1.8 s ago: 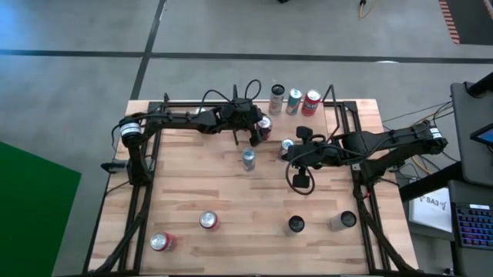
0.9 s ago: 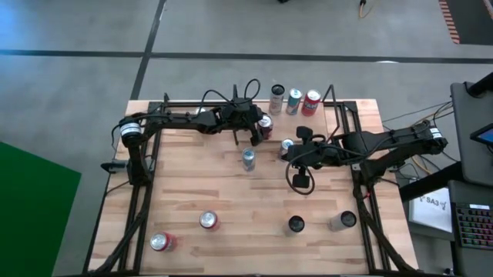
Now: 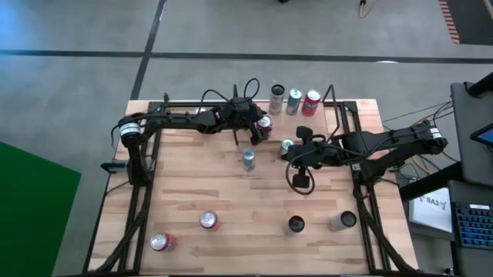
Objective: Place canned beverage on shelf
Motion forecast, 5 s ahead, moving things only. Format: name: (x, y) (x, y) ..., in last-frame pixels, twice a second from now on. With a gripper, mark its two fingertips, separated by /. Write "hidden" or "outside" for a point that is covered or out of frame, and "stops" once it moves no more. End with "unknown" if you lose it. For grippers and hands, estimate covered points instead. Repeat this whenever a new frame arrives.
robot's left gripper: (266, 114)/(271, 129) (267, 111)/(272, 127) (264, 123)/(266, 137) (253, 133)/(254, 137) (256, 134)/(256, 134) (254, 134)/(254, 134) (256, 133)/(256, 133) (259, 136)/(259, 136) (259, 135)/(259, 135) (258, 132)/(258, 132) (257, 131)/(257, 131)
robot's right gripper: (282, 158)/(282, 158) (282, 158)/(282, 157) (279, 154)/(279, 154) (275, 139)/(275, 139) (280, 118)/(280, 118) (277, 119)/(277, 119) (277, 115)/(277, 115) (277, 116)/(277, 116) (275, 118)/(275, 118) (272, 121)/(272, 121) (273, 116)/(273, 116)

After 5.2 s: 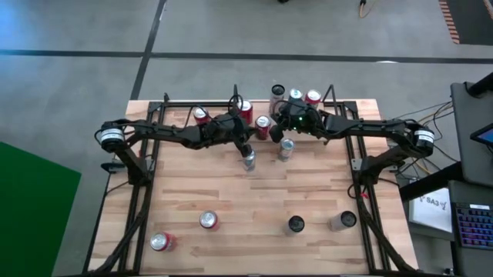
robot's right gripper: (271, 115)/(271, 115) (269, 116)/(269, 116) (270, 117)/(270, 117) (268, 118)/(268, 118) (271, 121)/(271, 121) (269, 124)/(269, 124) (273, 123)/(273, 123) (273, 131)/(273, 131) (271, 128)/(271, 128) (271, 125)/(271, 125) (271, 122)/(271, 122)

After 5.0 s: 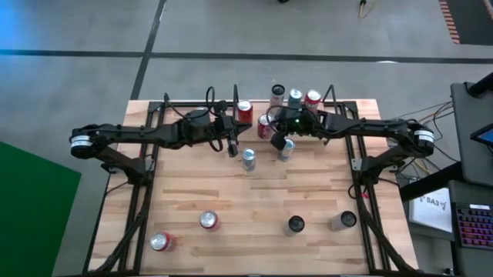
robot's right gripper: (271, 122)/(271, 122) (275, 113)/(275, 113) (273, 117)/(273, 117) (272, 122)/(272, 122) (272, 130)/(272, 130) (262, 131)/(262, 131) (261, 127)/(261, 127) (261, 126)/(261, 126) (260, 121)/(260, 121) (264, 114)/(264, 114) (265, 120)/(265, 120)

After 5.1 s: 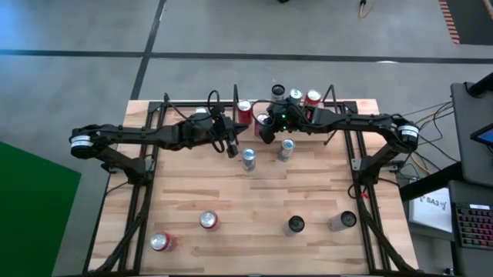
robot's left gripper: (248, 126)/(248, 126) (248, 126)/(248, 126) (248, 127)/(248, 127) (248, 127)/(248, 127) (250, 134)/(250, 134) (251, 141)/(251, 141) stops
robot's right gripper: (264, 120)/(264, 120) (265, 121)/(265, 121) (265, 121)/(265, 121) (268, 116)/(268, 116) (268, 125)/(268, 125) (268, 143)/(268, 143) (278, 151)/(279, 151) (282, 152)/(282, 152) (295, 160)/(295, 160) (295, 160)/(295, 160) (294, 157)/(294, 154)

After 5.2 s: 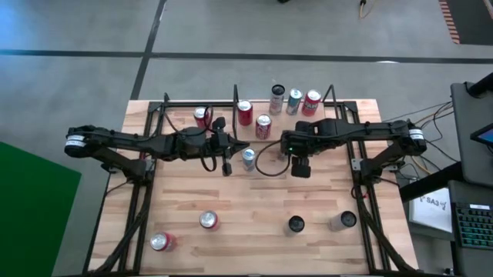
slim silver can: (286, 150) (286, 150) (286, 150) (286, 150) (286, 150) (286, 150) (287, 147) (289, 140) (291, 133) stops
robot's right gripper: (293, 158)/(294, 148) (290, 156)/(289, 138) (289, 151)/(290, 134) (287, 152)/(288, 135) (284, 153)/(286, 137) (285, 150)/(286, 140) (285, 149)/(287, 138) (287, 143)/(288, 132) (291, 132)/(291, 121) (291, 129)/(291, 119) (293, 128)/(293, 117)

